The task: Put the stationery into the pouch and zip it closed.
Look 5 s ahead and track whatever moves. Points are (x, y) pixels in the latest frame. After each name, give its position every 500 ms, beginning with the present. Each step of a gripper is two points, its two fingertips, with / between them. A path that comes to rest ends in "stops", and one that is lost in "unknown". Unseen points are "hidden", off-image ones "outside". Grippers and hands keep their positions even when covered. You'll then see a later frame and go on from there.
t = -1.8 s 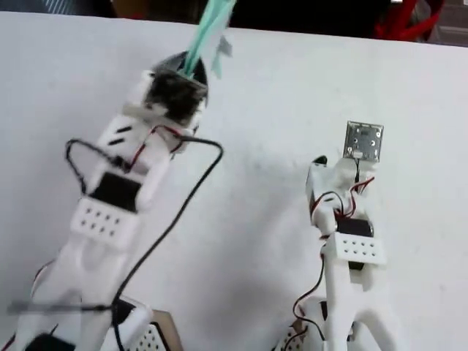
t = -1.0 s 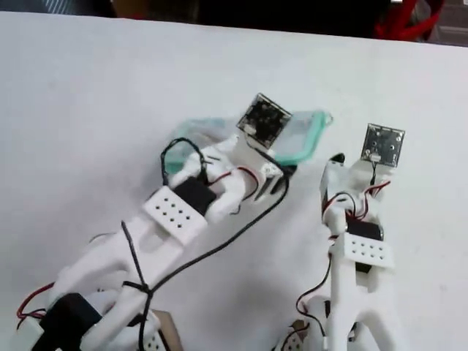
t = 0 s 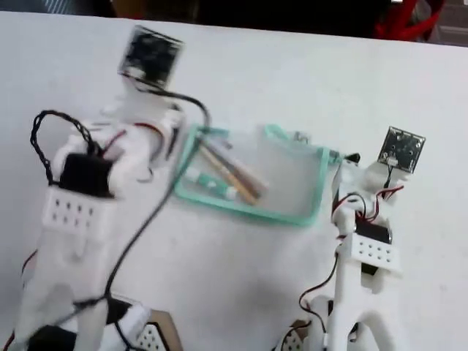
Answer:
left gripper: (167, 132)/(178, 134) (174, 148)/(183, 149) (200, 145)/(210, 146) (203, 146)/(213, 148) (212, 147)/(220, 149) (220, 148)/(227, 150) (195, 144)/(201, 146) (137, 127)/(142, 127) (115, 148)/(118, 148) (122, 177)/(127, 177) (128, 212)/(133, 212)
right gripper: (358, 154)/(373, 167) (355, 156)/(371, 170) (354, 154)/(369, 167) (354, 154)/(369, 167) (354, 154)/(369, 167) (354, 154)/(369, 167) (353, 154)/(368, 167) (346, 153)/(363, 164) (344, 153)/(362, 164) (336, 152)/(355, 162) (325, 151)/(344, 159)

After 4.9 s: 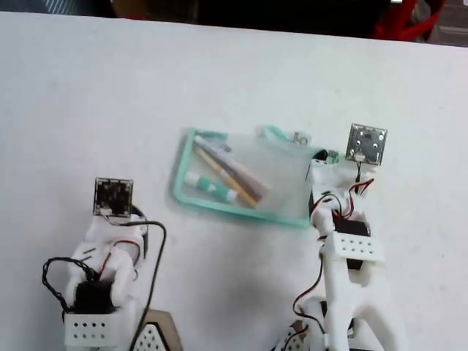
left gripper: (128, 205)/(132, 205) (129, 238)/(133, 238) stops
right gripper: (325, 151)/(344, 159) (325, 151)/(344, 159) (325, 151)/(344, 159) (324, 154)/(344, 162) (321, 194)/(340, 201) (357, 212)/(378, 225) (335, 206)/(358, 215) (313, 200)/(339, 205) (300, 194)/(327, 198) (315, 196)/(338, 204) (310, 222)/(325, 227)

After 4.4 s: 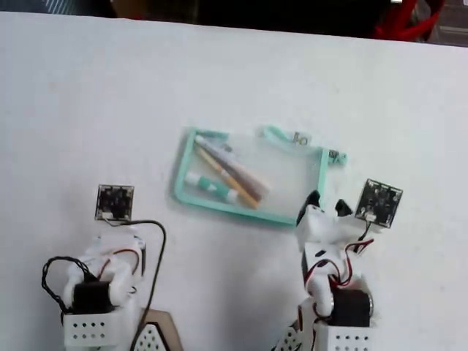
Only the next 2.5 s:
right gripper: (317, 191)/(341, 200) (311, 217)/(328, 222) (305, 243)/(315, 245) stops

